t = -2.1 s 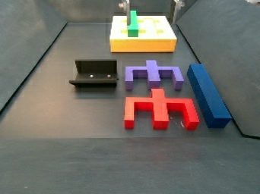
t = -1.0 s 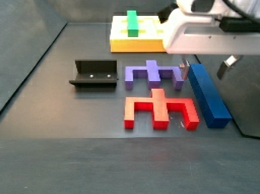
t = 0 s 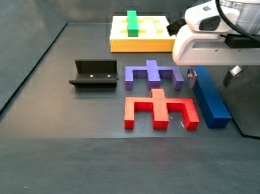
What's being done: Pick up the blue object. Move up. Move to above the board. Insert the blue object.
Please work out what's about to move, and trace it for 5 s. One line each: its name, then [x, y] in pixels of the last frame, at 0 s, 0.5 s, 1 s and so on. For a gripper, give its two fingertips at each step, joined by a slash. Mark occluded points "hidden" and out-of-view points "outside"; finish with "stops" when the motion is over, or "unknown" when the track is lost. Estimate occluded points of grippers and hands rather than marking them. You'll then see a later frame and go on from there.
long blue block: [208, 95] [208, 95] [208, 95] [208, 95] [208, 95] [208, 95] [208, 95] [209, 95] [210, 96] [216, 86] [228, 60]
gripper: [192, 85]/[224, 85] [194, 88]/[226, 88] [195, 88]/[227, 88] [195, 88]/[227, 88] [195, 88]/[227, 88] [190, 90]/[222, 90] [189, 93]/[221, 92] [198, 92]/[212, 92] [201, 94]/[215, 94] [200, 93]/[215, 94] [201, 88]/[216, 88]

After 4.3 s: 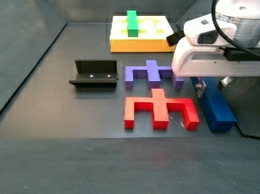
long blue block: [211, 97] [223, 70] [235, 44] [245, 22] hidden hidden hidden hidden hidden hidden hidden
gripper: [201, 94]/[215, 94] [200, 95]/[215, 95] [205, 76]/[221, 76] [239, 2]/outside outside outside outside outside outside [144, 2]/[154, 2] [145, 16]/[154, 15]

